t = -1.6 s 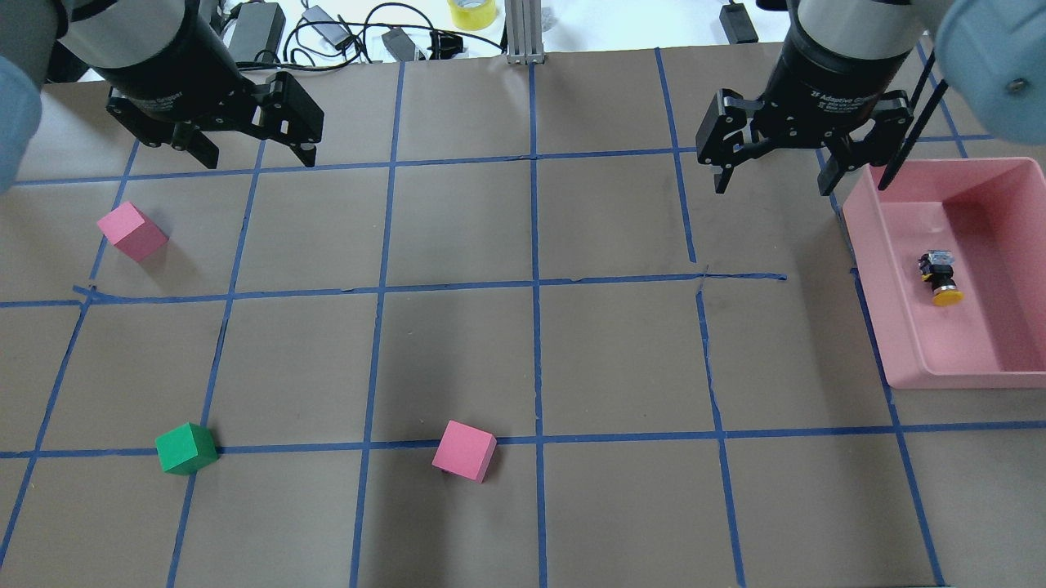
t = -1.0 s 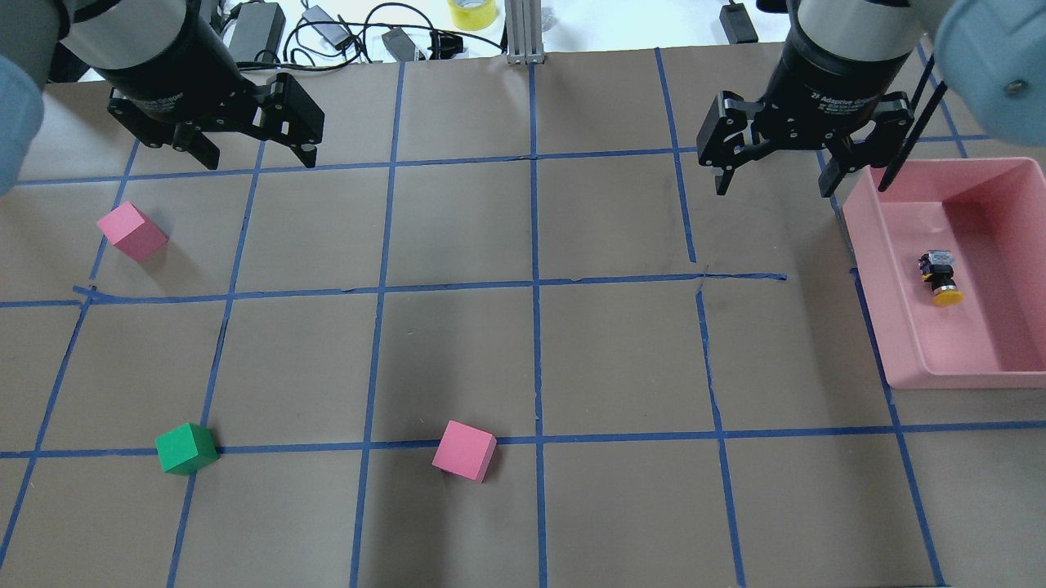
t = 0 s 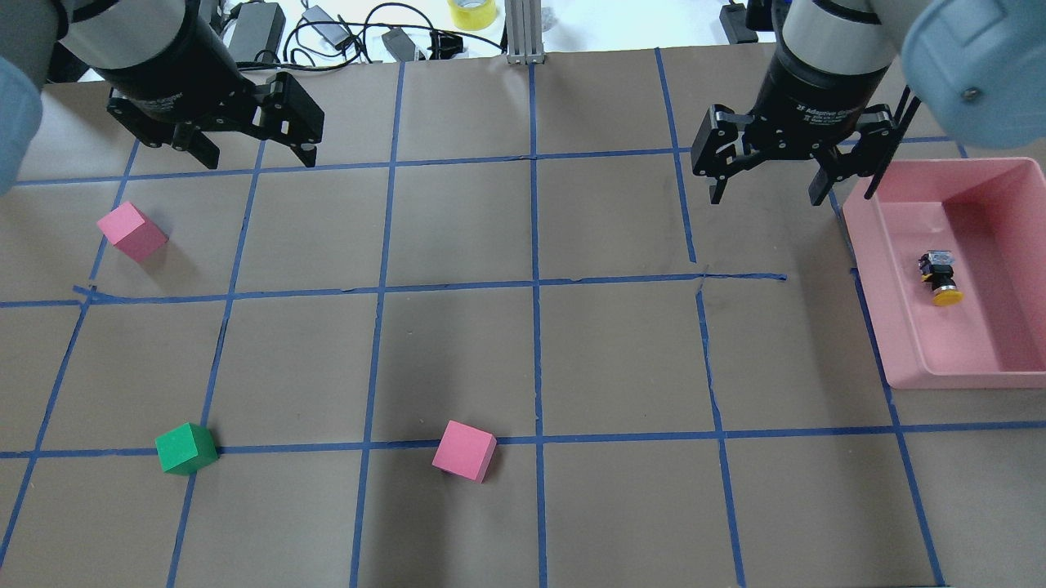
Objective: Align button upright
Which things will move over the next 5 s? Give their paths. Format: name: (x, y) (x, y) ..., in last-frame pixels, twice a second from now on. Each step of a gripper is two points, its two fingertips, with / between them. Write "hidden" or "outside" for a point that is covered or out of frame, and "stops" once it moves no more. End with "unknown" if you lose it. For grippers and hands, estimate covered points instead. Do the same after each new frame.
black push button with yellow cap: (940, 278) (940, 278) (940, 278) (940, 278) (940, 278) (940, 278) (940, 278) (940, 278) (943, 276) (960, 265) (981, 229)
robot's right gripper: (718, 195)/(809, 195) (719, 198)/(809, 199) (785, 187)/(874, 185) (921, 180)/(1003, 167) (977, 199)/(1044, 178) (965, 248)/(1028, 229) (941, 273)/(998, 255) (924, 272)/(979, 255) (934, 273)/(963, 264) (950, 265)/(974, 259) (995, 223)/(1022, 217)

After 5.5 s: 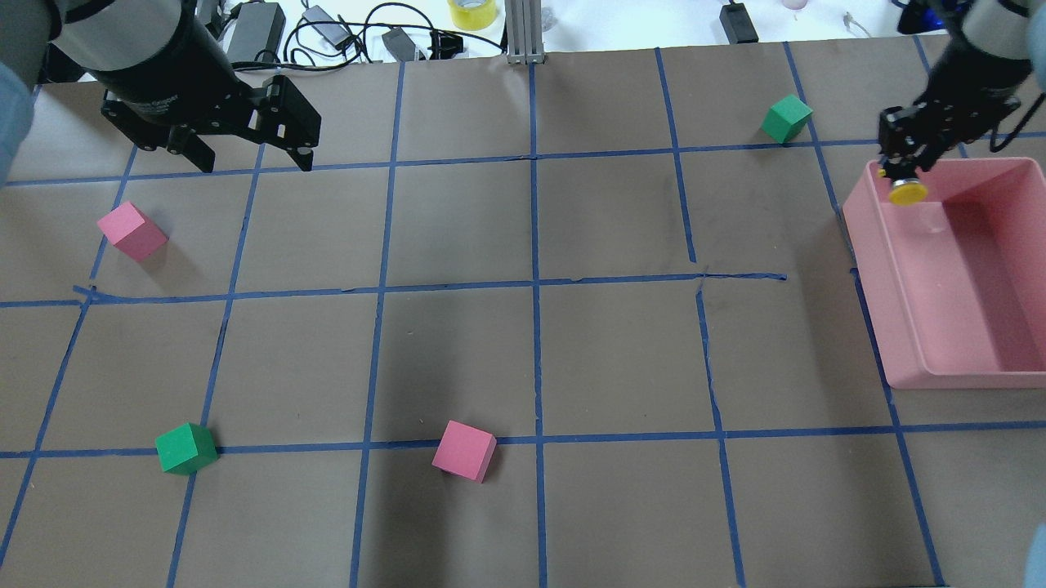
black push button with yellow cap: (902, 173) (761, 174) (646, 193) (546, 222) (516, 232) stops
robot's left gripper: (215, 166)/(306, 163) (213, 169)/(305, 167) (213, 170)/(304, 167) (213, 170)/(304, 168) (213, 170)/(304, 168) (217, 174)/(307, 171) (225, 213)/(315, 209) (254, 242)/(340, 233) (326, 250)/(402, 241) (386, 261)/(454, 253) (436, 269)/(499, 265)
robot's right gripper: (895, 167)/(924, 161) (666, 174)/(692, 170) (536, 209)/(559, 204) (513, 227)/(534, 220) (507, 234)/(527, 228) (505, 233)/(527, 227) (493, 221)/(547, 206) (583, 203)/(643, 186) (684, 191)/(759, 173) (704, 198)/(787, 179) (710, 190)/(795, 170)

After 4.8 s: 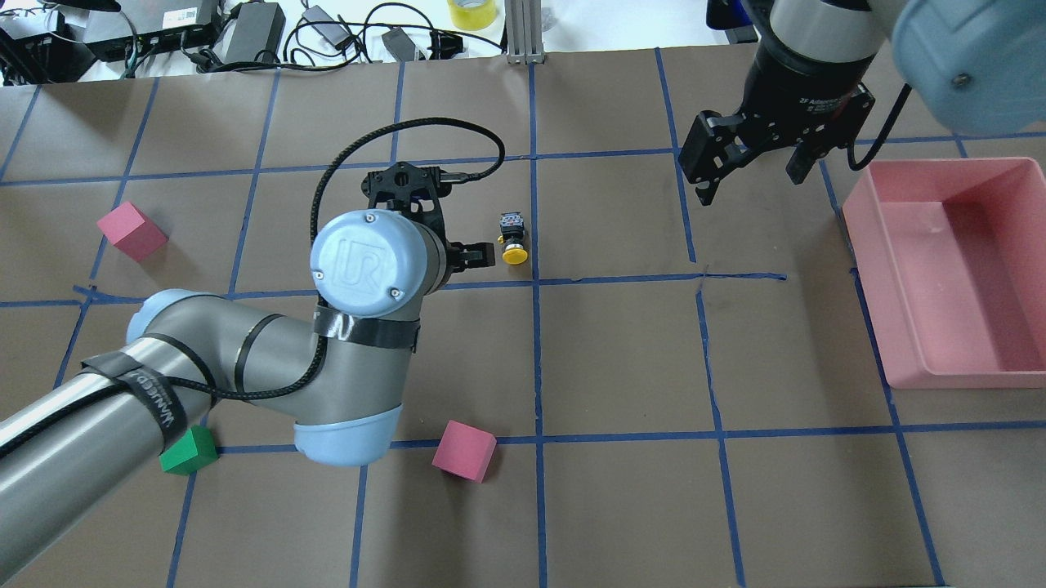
robot's left gripper: (419, 263)/(484, 258) (451, 271)/(511, 269) (466, 264)/(523, 259) (486, 279)/(541, 273) (502, 261)/(556, 257) (496, 255)/(550, 252) (484, 250)/(537, 246) (487, 251)/(534, 247) (493, 251)/(536, 248) (498, 251)/(532, 249) (497, 235)/(522, 234)
robot's right gripper: (709, 189)/(793, 169) (711, 192)/(796, 173) (713, 192)/(802, 180) (717, 191)/(810, 185) (725, 192)/(819, 186) (727, 198)/(822, 192) (731, 199)/(827, 193) (740, 200)/(837, 191) stops

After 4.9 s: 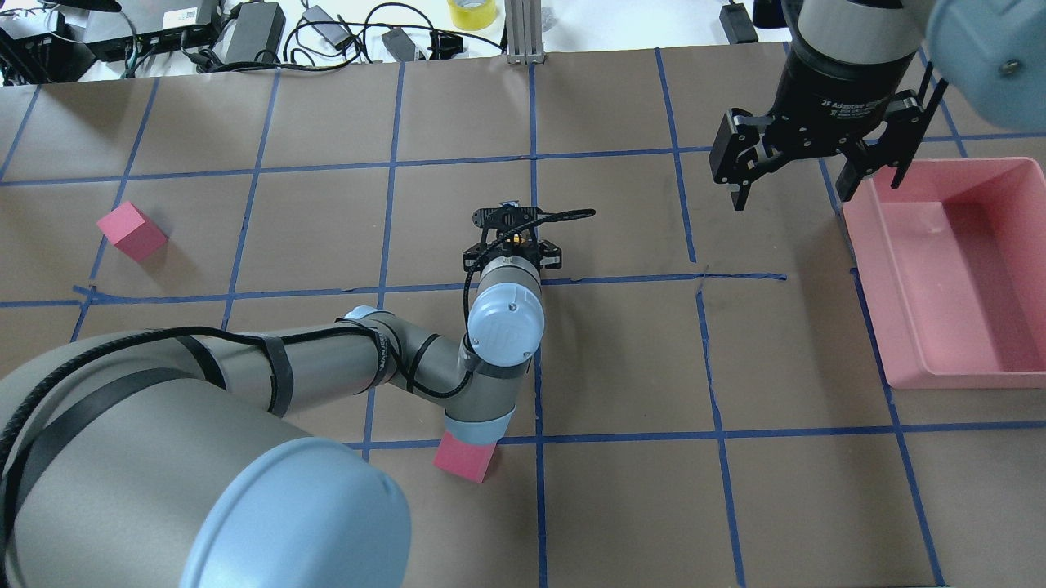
black push button with yellow cap: (512, 227) hidden hidden (512, 219) (538, 236) (535, 245) (529, 257) (529, 264) (529, 267) stops
robot's left gripper: (500, 240)/(525, 239) (475, 221)/(501, 219) (475, 211)/(501, 204) (501, 237)/(521, 219) (541, 243)/(551, 218) (536, 249)/(542, 225) (530, 263)/(536, 240) (531, 268)/(538, 245) (530, 271)/(537, 248) (518, 274)/(530, 237) (517, 247)/(533, 191)

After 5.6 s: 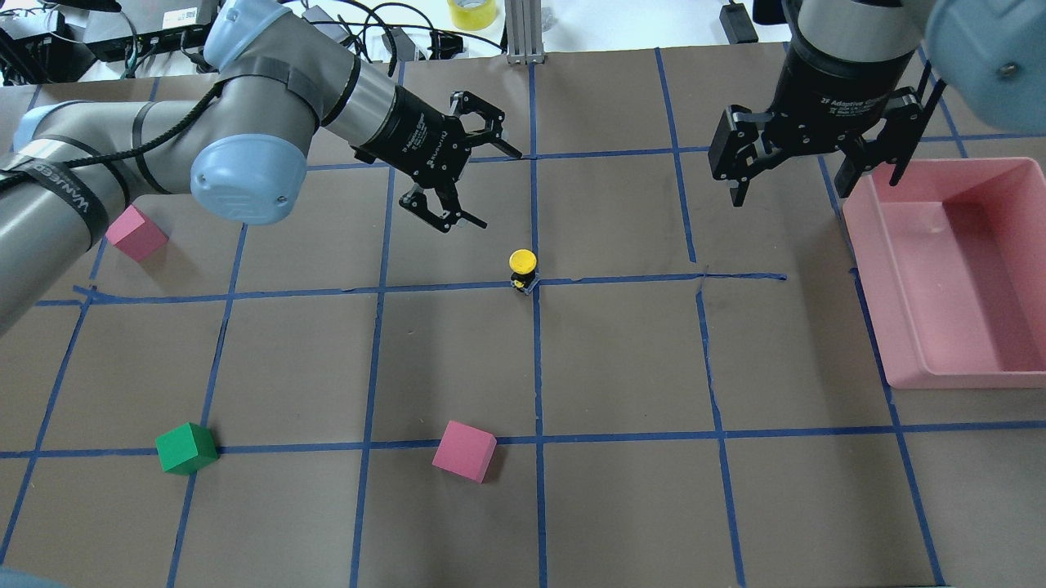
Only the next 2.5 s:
robot's left gripper: (486, 222)/(516, 158) (383, 220)/(444, 193) (288, 190)/(360, 182) (273, 153)/(358, 145) (281, 161)/(370, 155) (263, 154)/(353, 148)

